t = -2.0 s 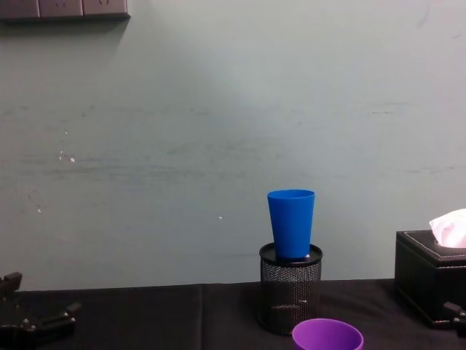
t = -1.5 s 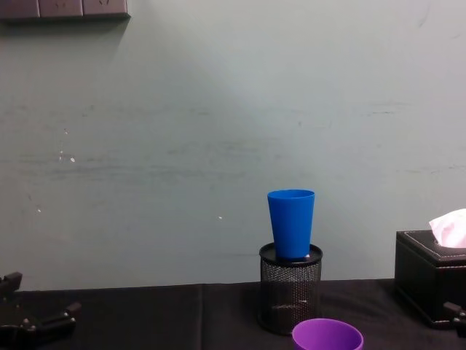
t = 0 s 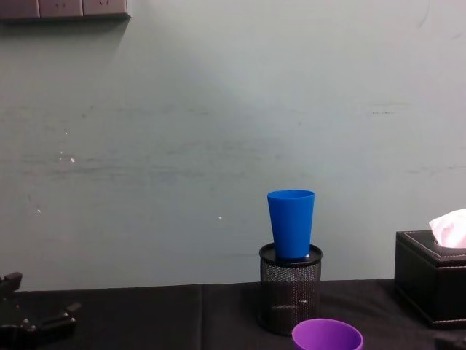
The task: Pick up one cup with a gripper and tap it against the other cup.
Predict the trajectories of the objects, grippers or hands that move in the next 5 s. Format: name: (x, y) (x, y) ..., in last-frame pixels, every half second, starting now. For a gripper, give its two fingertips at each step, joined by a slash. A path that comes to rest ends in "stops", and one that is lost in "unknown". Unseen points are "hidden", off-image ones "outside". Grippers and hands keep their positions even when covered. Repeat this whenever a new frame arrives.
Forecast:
purple plastic cup: (327, 349) (327, 349) (324, 349) (321, 349) (323, 349) (324, 349) (324, 349) (325, 349) (328, 342) (332, 302) (332, 261)
right gripper: (408, 349)/(438, 342) (351, 349)/(388, 349) (323, 349)/(360, 343) (312, 349)/(350, 334) (303, 349)/(341, 330) (299, 349)/(337, 329) (299, 349)/(336, 331) (299, 349)/(335, 334) (303, 338)/(339, 318) (307, 291)/(343, 270) (305, 247)/(341, 229)

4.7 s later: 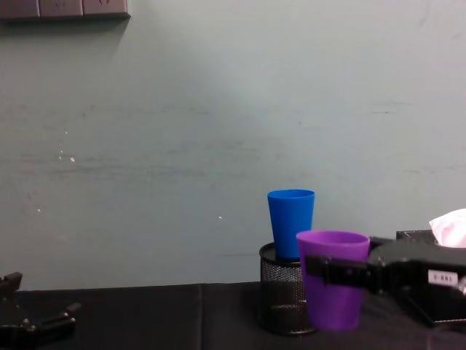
purple plastic cup: (333, 279) (329, 252) (324, 233) stops
right gripper: (308, 265)/(344, 246) (303, 237)/(338, 220) (298, 217)/(333, 202) stops

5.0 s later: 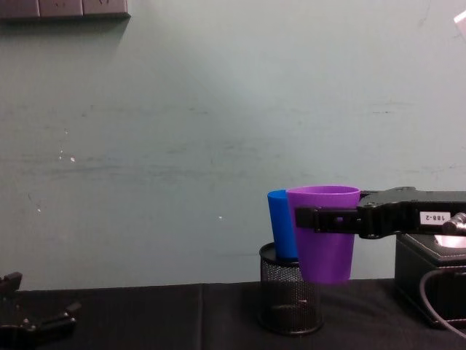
purple plastic cup: (324, 233) (322, 251) (311, 248) (301, 240) (296, 232) (291, 224) stops
right gripper: (298, 217)/(333, 202) (295, 236)/(332, 222) (286, 234)/(322, 222) (277, 227)/(312, 216) (272, 219)/(306, 209) (267, 211)/(301, 202) stops

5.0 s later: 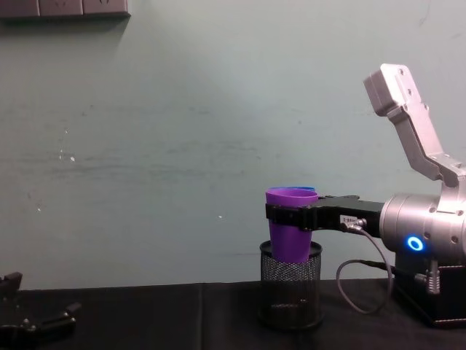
purple plastic cup: (291, 225) (291, 225) (291, 225) (291, 225) (297, 251) (304, 281) (323, 320) (327, 345) (324, 349) stops
right gripper: (268, 211)/(301, 203) (268, 211)/(301, 203) (268, 211)/(301, 203) (268, 211)/(301, 203) (272, 238)/(309, 223) (279, 268)/(319, 247) (297, 313)/(337, 283) (301, 340)/(341, 309) (298, 344)/(337, 315) (296, 349)/(336, 322) (296, 349)/(336, 325)

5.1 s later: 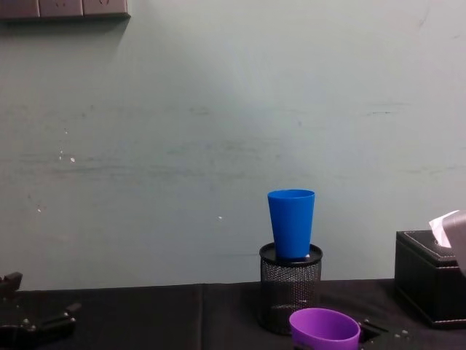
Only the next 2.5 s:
right gripper: (296, 349)/(336, 325) (293, 349)/(342, 320) (311, 308)/(365, 284) (328, 267)/(388, 247) (365, 288)/(428, 273) (394, 304)/(460, 293)

